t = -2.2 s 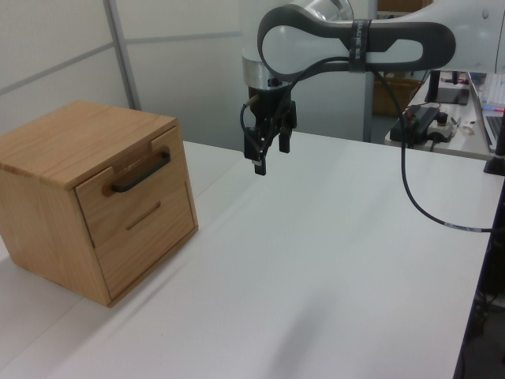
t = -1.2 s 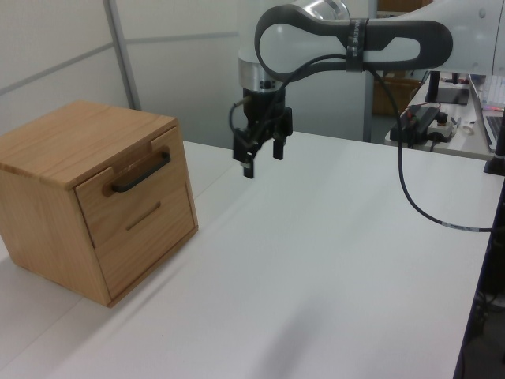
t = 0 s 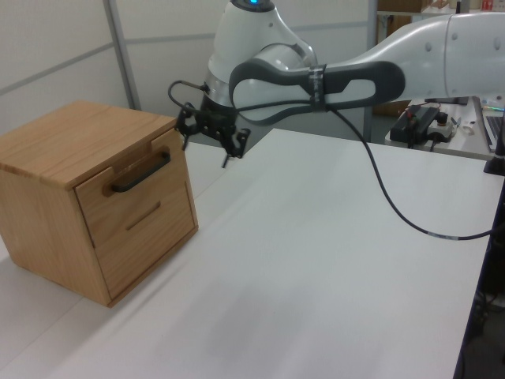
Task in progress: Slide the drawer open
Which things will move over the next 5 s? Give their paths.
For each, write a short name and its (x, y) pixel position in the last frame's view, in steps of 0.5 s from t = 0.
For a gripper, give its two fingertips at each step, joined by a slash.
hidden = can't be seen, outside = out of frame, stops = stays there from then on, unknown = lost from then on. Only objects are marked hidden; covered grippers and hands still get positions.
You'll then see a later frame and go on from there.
wooden drawer with black handle: (128, 184) (128, 184) (128, 184) (129, 185) (132, 186) (135, 187) stops
gripper: (223, 165)/(186, 148) (190, 164)/(161, 145) (174, 175)/(150, 159) (162, 173)/(156, 168) (164, 173)/(157, 169) (178, 168)/(172, 163) (202, 169)/(195, 164) (210, 174)/(203, 170) (216, 179)/(209, 175) (205, 173)/(187, 162) (202, 174)/(169, 153)

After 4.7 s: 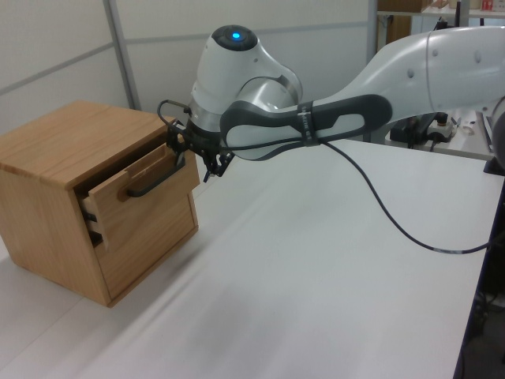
wooden drawer with black handle: (138, 189) (138, 189) (140, 189) (145, 192) (153, 195) (164, 199) (172, 202) (176, 203) stops
gripper: (205, 178)/(180, 163) (201, 177)/(169, 157) (196, 192)/(173, 179) (183, 183)/(178, 180) (201, 187)/(198, 185) (226, 193)/(222, 191) (238, 196)/(235, 194) (247, 199)/(235, 193) (260, 196)/(225, 183) (278, 186)/(236, 191) (300, 183)/(273, 206)

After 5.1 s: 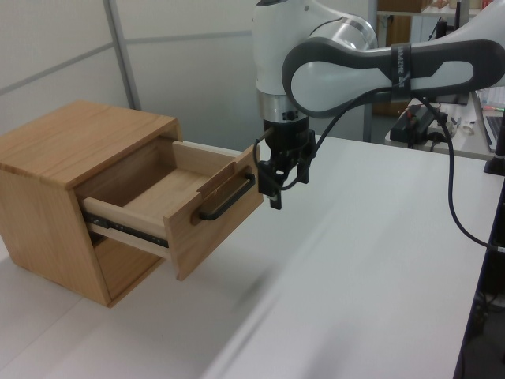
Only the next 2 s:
gripper: (303, 183)/(278, 207) (313, 176)/(293, 201) (321, 170)/(302, 196) stops

